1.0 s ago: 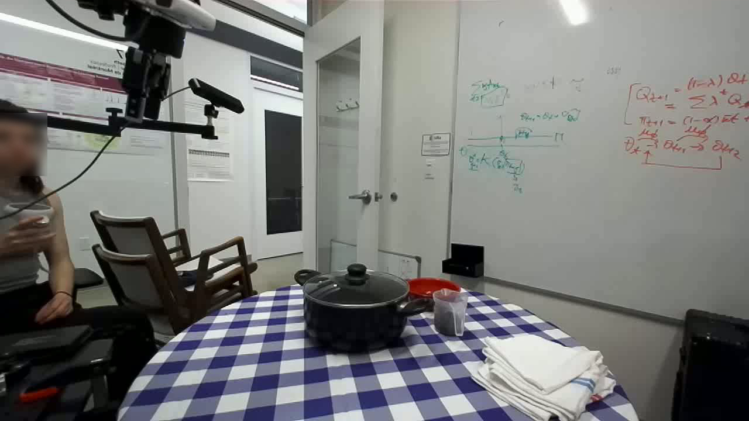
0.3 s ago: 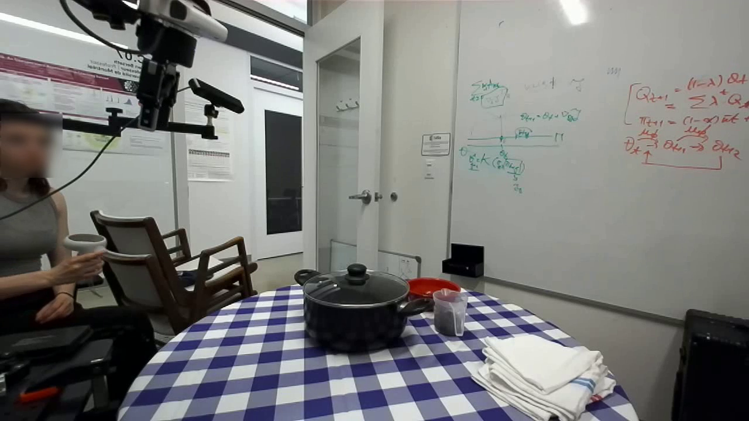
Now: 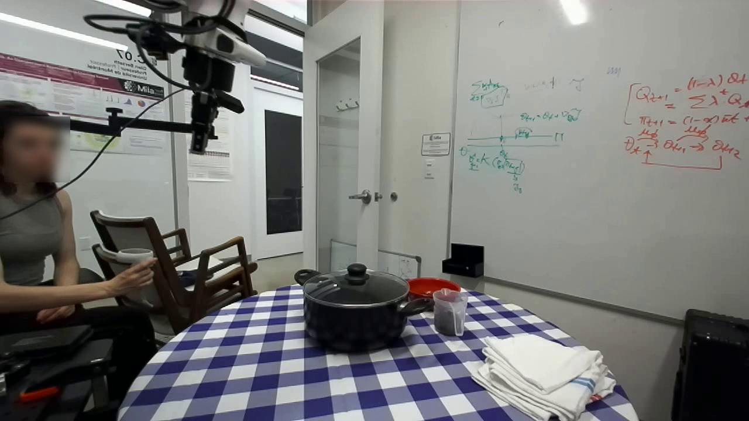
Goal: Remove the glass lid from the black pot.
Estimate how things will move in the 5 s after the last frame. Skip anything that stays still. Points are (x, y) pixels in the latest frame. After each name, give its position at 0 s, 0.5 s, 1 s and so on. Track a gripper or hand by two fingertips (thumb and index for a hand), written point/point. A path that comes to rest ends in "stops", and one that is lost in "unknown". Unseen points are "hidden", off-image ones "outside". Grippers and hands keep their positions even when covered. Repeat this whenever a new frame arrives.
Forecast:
glass lid with black knob: (356, 287) (356, 287) (356, 287) (356, 287) (356, 287) (356, 287) (356, 287) (356, 287) (359, 273) (367, 241) (349, 235)
hand (holding controller) on the right: (145, 261)/(157, 261) (177, 272)/(190, 269) (195, 295)/(207, 291) (188, 308)/(201, 305) (181, 321)/(194, 318) (174, 334)/(188, 332) (171, 343)/(185, 342) (171, 341)/(185, 340) (160, 317)/(174, 314) (128, 261)/(143, 259) (92, 260)/(106, 260)
gripper: (201, 155)/(204, 149) (285, 180)/(275, 174) (337, 192)/(321, 188) (366, 221)/(348, 218) (374, 242)/(356, 238) (368, 254)/(350, 249) (362, 271)/(346, 264) (357, 280)/(347, 275) (357, 278)/(348, 274) (366, 245)/(357, 241) (358, 192)/(351, 190)

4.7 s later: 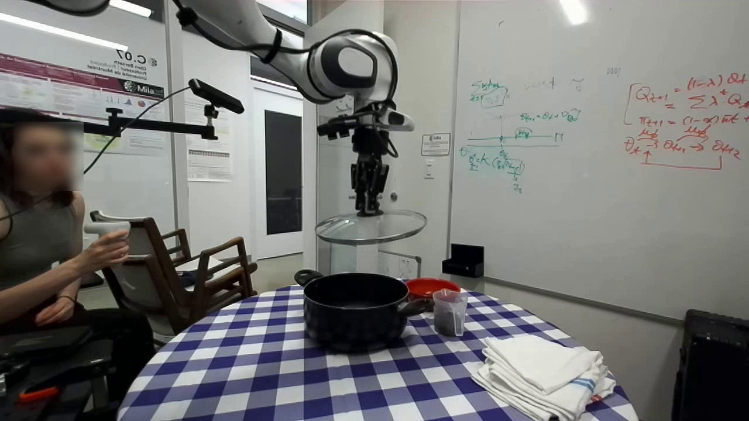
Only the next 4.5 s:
glass lid with black knob: (371, 226) (330, 244) (288, 270) (259, 337) (269, 371) (287, 393) (297, 404) (300, 412) stops
hand (holding controller) on the right: (114, 235)/(129, 233) (73, 282)/(87, 283) (37, 323)/(50, 327) outside outside outside outside outside outside (37, 280)/(66, 276)
gripper: (370, 214)/(361, 212) (336, 192)/(333, 188) (280, 252)/(287, 242) (245, 321)/(261, 308) (262, 350)/(278, 336) (277, 377)/(293, 361) (287, 386)/(304, 370) (286, 394)/(304, 377) (285, 398)/(303, 381) (283, 376)/(312, 349)

